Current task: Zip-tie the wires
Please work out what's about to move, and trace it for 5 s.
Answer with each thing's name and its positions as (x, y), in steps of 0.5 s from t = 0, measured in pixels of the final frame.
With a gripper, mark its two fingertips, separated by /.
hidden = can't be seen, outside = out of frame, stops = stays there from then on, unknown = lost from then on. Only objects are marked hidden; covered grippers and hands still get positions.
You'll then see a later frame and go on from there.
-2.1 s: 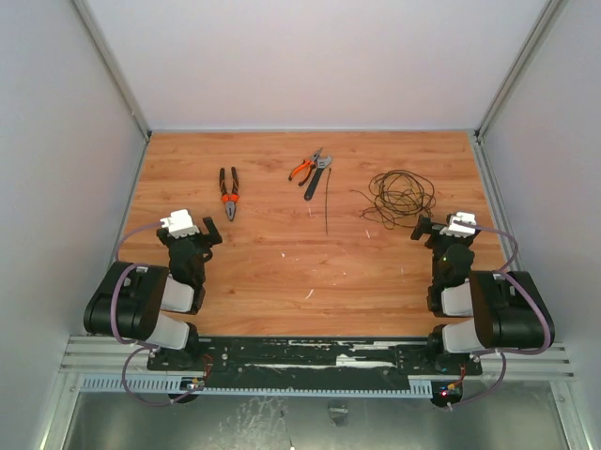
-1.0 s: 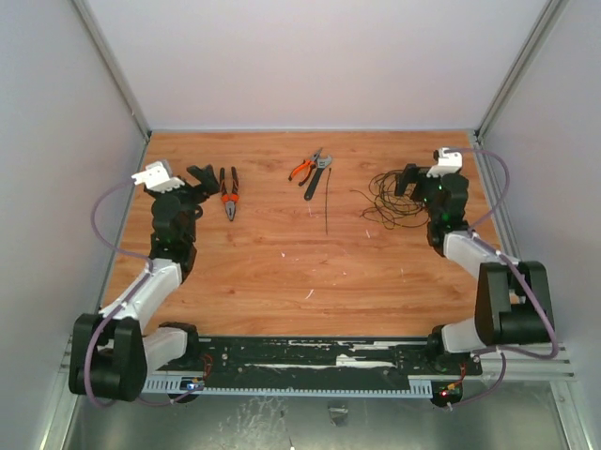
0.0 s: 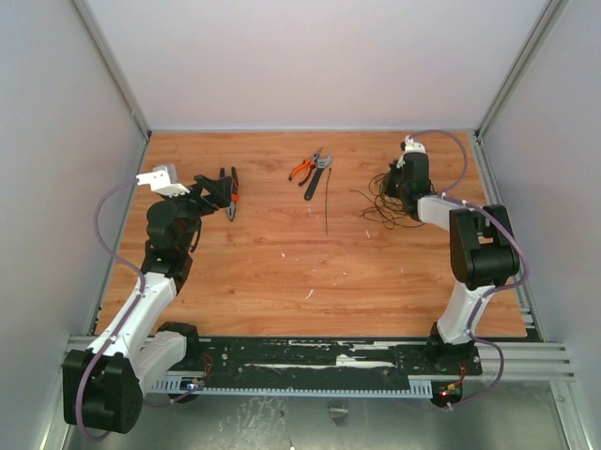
long black wire: (400, 198) (399, 181) (395, 162) (392, 154) (390, 161) (386, 166) (376, 169) (368, 167) (364, 161) (360, 162) (356, 163)
tangle of thin wires: (399, 198) (400, 198) (392, 199) (384, 203) (383, 203) (376, 203) (374, 202) (364, 196) (350, 187) (347, 188) (345, 190)
dark coiled wire: (401, 197) (401, 197) (391, 199) (383, 203) (382, 203) (376, 203) (373, 202) (363, 195) (347, 188) (344, 191) (341, 194)
black zip tie: (327, 201) (327, 201) (327, 201) (327, 201) (327, 201) (327, 201) (319, 198) (314, 196) stops
left gripper: (225, 176)/(230, 201) (263, 175)/(255, 201) (314, 179)/(300, 204) (374, 175)/(358, 198) (377, 173)/(375, 177) (333, 164)/(332, 168) (324, 141)/(323, 145) (334, 112)/(333, 116) (355, 86)/(355, 89) (357, 80)/(356, 84) (359, 74)/(358, 78)
right gripper: (389, 192)/(392, 194) (407, 93)/(409, 96) (411, 29)/(413, 32) (406, 26)/(409, 29) (419, 27)/(421, 30) (476, 76)/(479, 78) (468, 144)/(472, 146) (439, 189)/(447, 193) (400, 196)/(415, 203) (381, 184)/(396, 194) (361, 172)/(377, 186)

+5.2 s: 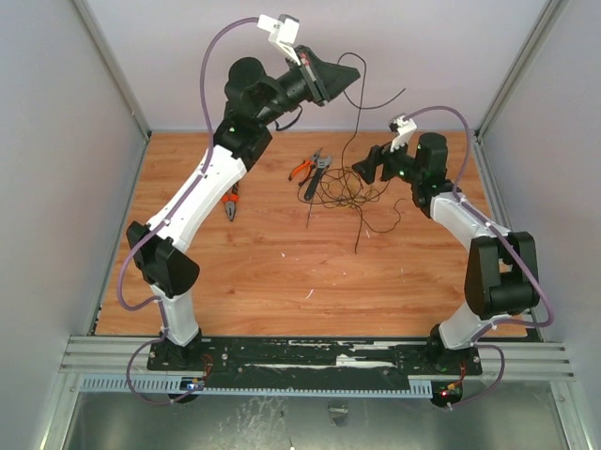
long black wire: (355, 163) (351, 144) (347, 126) (343, 149) (339, 183) (337, 208) (337, 218) (338, 227) (336, 225) (333, 224) (334, 233)
left gripper: (360, 72)/(359, 76) (328, 80)/(327, 84) (296, 87)/(295, 92) (274, 130)/(272, 134) (254, 181)/(251, 185) (240, 219)/(237, 222) (238, 236)/(234, 238) (236, 250)/(231, 250) (241, 249)/(226, 249) (246, 249)/(222, 249) (253, 240)/(230, 241)
right gripper: (355, 168)/(371, 183) (352, 152)/(362, 161) (348, 136)/(352, 140) (370, 167)/(373, 169) (398, 211)/(402, 212) (414, 241)/(418, 240) (410, 247)/(414, 246) (405, 252)/(411, 250) (397, 248)/(407, 245) (389, 244)/(404, 240) (376, 229)/(393, 226)

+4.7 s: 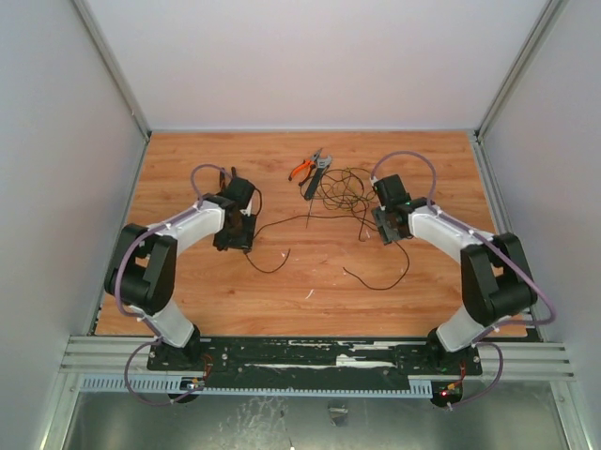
long black wire: (332, 223) (336, 242) (336, 246) (336, 246) (336, 246) (336, 246) (338, 244) (340, 241) (343, 239) (346, 235) (352, 233)
left gripper: (248, 248)/(220, 248) (258, 233)/(238, 234) (286, 233)/(265, 237) (291, 232)/(267, 238) (289, 231)/(265, 238) (289, 235)/(265, 241) (295, 250)/(275, 253) (306, 257)/(289, 258) (322, 265)/(309, 262) (314, 269)/(306, 267) (291, 268)/(288, 268)
right gripper: (385, 242)/(402, 238) (369, 219)/(386, 216) (347, 238)/(363, 236) (331, 264)/(345, 262) (330, 274)/(338, 274) (337, 275)/(340, 276) (346, 265)/(350, 266) (355, 260)/(359, 260) (366, 253)/(370, 254) (385, 245)/(389, 247) (408, 238)/(411, 239)

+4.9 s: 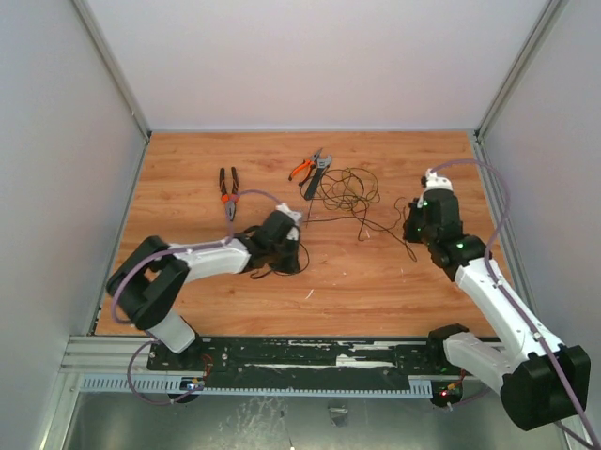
long black wire: (348, 232) (371, 241) (383, 240) (388, 230) (387, 208) (381, 189) (380, 180) (386, 177) (381, 183) (385, 181) (385, 181)
left gripper: (296, 271)/(292, 271) (267, 251)/(264, 254) (287, 241)/(278, 245) (306, 231)/(291, 237) (312, 219)/(291, 229) (321, 222)/(297, 231) (330, 241)/(309, 245) (341, 253)/(323, 254) (361, 259)/(343, 262) (367, 269)/(353, 273) (353, 272)/(349, 272)
right gripper: (405, 238)/(408, 240) (425, 234)/(428, 236) (429, 208)/(432, 211) (428, 163)/(430, 167) (422, 93)/(424, 97) (418, 49)/(420, 53) (420, 52)/(422, 56) (420, 56)/(422, 60) (417, 57)/(419, 61) stops

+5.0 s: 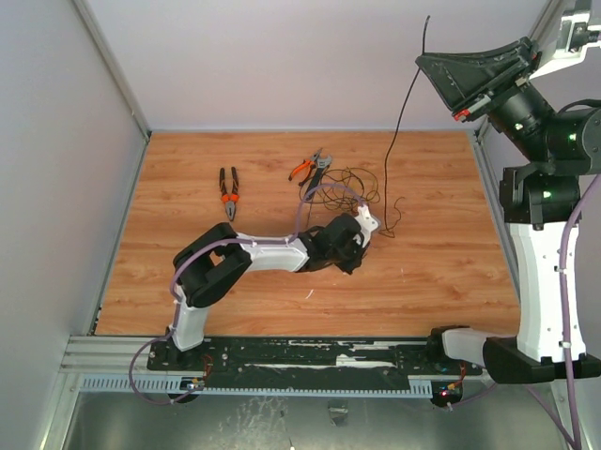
long black wire: (385, 181) (400, 194) (372, 210) (342, 234) (335, 244) (332, 245) (332, 248) (333, 252) (333, 255) (334, 250) (334, 246)
left gripper: (352, 272)/(348, 272) (322, 251)/(320, 253) (260, 218)/(258, 222) (209, 216)/(208, 220) (194, 235)/(193, 238) (188, 251)/(185, 253) (189, 262)/(187, 264) (190, 254)/(187, 256) (193, 253)/(190, 255) (195, 251)/(192, 253) (195, 248)/(192, 250)
right gripper: (416, 59)/(418, 63) (453, 54)/(455, 58) (475, 105)/(476, 109) (479, 190)/(480, 194) (477, 232)/(479, 234) (475, 249)/(477, 250) (473, 253)/(476, 255) (474, 250)/(477, 252) (473, 247)/(475, 249) (471, 242)/(474, 244) (471, 239)/(474, 241)

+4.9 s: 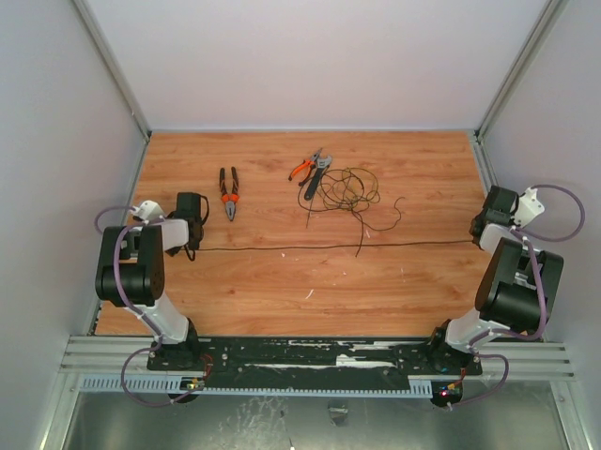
long black wire: (334, 246) (333, 246) (330, 239) (324, 235) (321, 232) (329, 234) (334, 236) stops
dark coiled wire: (340, 200) (340, 200) (340, 200) (340, 200) (340, 200) (340, 200) (340, 200) (340, 200) (340, 200) (340, 189) (340, 161)
left gripper: (195, 248)/(193, 250) (193, 246)/(190, 248) (194, 244)/(177, 248) (193, 241)/(170, 247) (187, 238)/(161, 239) (176, 238)/(142, 232) (164, 198)/(164, 208) (164, 163)/(197, 184) (170, 160)/(206, 178) (179, 162)/(215, 178) (203, 166)/(232, 181)
right gripper: (471, 239)/(474, 241) (470, 240)/(473, 242) (468, 240)/(474, 243) (468, 234)/(479, 240) (463, 215)/(477, 225) (443, 200)/(459, 210) (406, 200)/(424, 207) (373, 214)/(390, 217) (361, 223)/(372, 224) (362, 196)/(366, 198) (367, 120)/(370, 122)

